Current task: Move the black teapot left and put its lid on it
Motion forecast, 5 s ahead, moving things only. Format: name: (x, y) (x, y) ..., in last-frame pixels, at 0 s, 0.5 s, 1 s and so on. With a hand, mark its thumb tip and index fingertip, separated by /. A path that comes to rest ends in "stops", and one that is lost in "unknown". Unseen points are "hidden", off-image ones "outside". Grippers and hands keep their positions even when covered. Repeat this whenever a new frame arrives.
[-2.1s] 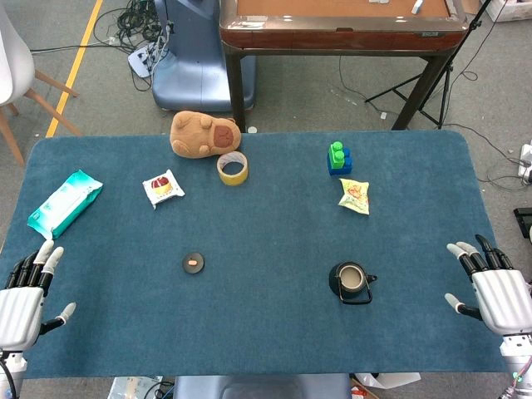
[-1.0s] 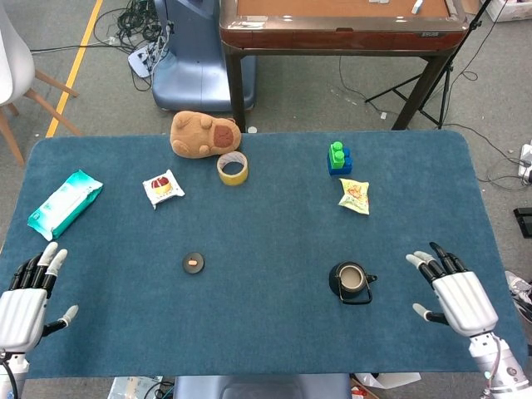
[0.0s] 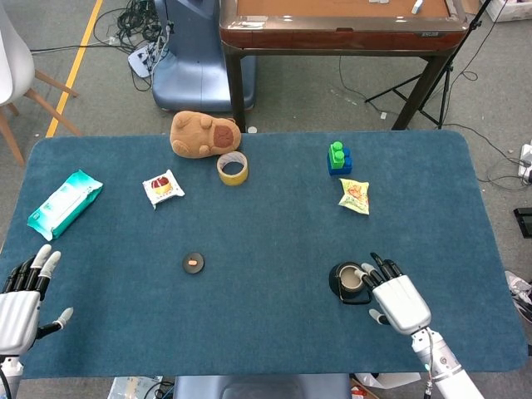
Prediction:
black teapot: (350, 281) (350, 281) (348, 279) (346, 277) (346, 278) (337, 271) (310, 250) (281, 240) (254, 237) (237, 238) (229, 239)
left robot hand: (72, 309)/(59, 253) (70, 311)/(56, 255) (68, 311)/(55, 255) (69, 311)/(56, 254) (69, 311)/(56, 254) (69, 311)/(57, 254) (73, 312)/(63, 254) (82, 311)/(74, 254) (89, 310)/(85, 253) (88, 311)/(83, 253) (87, 312)/(81, 255)
right robot hand: (371, 311)/(356, 272) (357, 307)/(343, 269) (354, 296)/(342, 256) (354, 283)/(349, 254) (353, 278)/(353, 261) (343, 264)/(340, 248) (316, 245)/(312, 230) (283, 234)/(278, 219) (254, 229)/(248, 215) (235, 231)/(228, 216) (226, 232)/(221, 216)

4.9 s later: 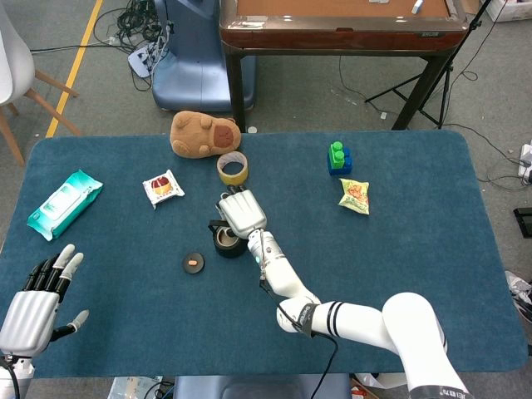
left robot hand: (87, 312)/(81, 254) (84, 313)/(78, 256) (84, 313)/(78, 256) (84, 313)/(78, 256) (82, 314)/(76, 257) (86, 308)/(86, 253) (110, 288)/(120, 243) (138, 279)/(155, 239) (159, 275)/(175, 244) (185, 277)/(188, 248) (189, 275)/(194, 249)
right robot hand: (227, 232)/(221, 216) (224, 234)/(219, 216) (229, 239)/(213, 191) (234, 237)/(214, 186) (234, 228)/(218, 177) (247, 229)/(229, 175) (334, 234)/(332, 175) (378, 240)/(384, 179) (391, 244)/(401, 184) (399, 246)/(411, 185) (403, 246)/(417, 185)

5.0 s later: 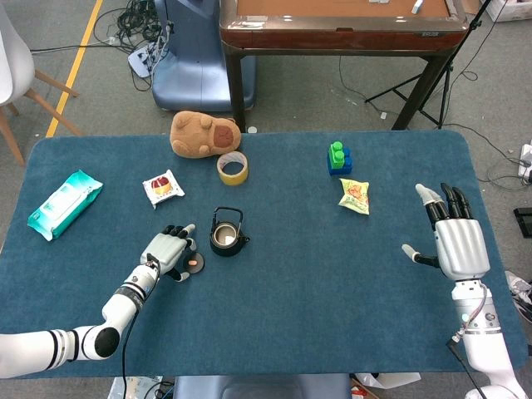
round black lid with wooden knob: (193, 263) (193, 263) (193, 263) (193, 261) (179, 249) (191, 240) (213, 239) (225, 235) stops
left robot hand: (189, 275)/(194, 249) (189, 276)/(197, 250) (189, 277)/(199, 251) (190, 273)/(198, 249) (176, 263)/(185, 237) (189, 254)/(198, 226) (210, 253)/(220, 225) (221, 248)/(232, 223) stops
right robot hand: (403, 246)/(417, 185) (405, 246)/(419, 186) (408, 244)/(424, 185) (409, 244)/(426, 184) (405, 244)/(421, 184) (404, 245)/(419, 185) (406, 246)/(422, 186) (411, 248)/(428, 187) (415, 248)/(434, 188) stops

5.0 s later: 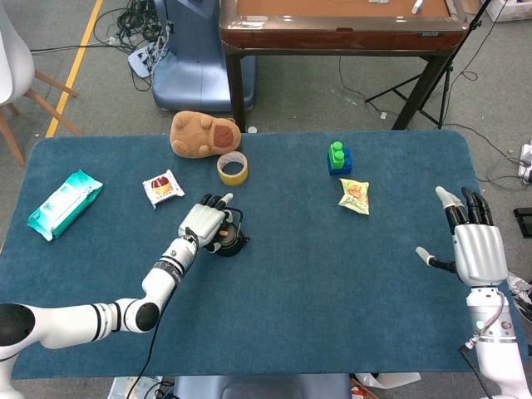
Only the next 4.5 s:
left robot hand: (219, 245)/(230, 221) (224, 243)/(236, 218) (218, 243)/(230, 214) (230, 248)/(229, 224) (234, 254)/(232, 229) (221, 240)/(220, 215) (150, 240)/(153, 208) (100, 261)/(98, 224) (82, 289)/(77, 250) (79, 297)/(73, 259)
right robot hand: (417, 248)/(437, 188) (419, 248)/(440, 188) (417, 247)/(438, 187) (418, 247)/(440, 187) (420, 248)/(441, 188) (425, 244)/(448, 184) (432, 251)/(451, 190) (436, 266)/(449, 205) (443, 280)/(457, 220) (444, 285)/(459, 225)

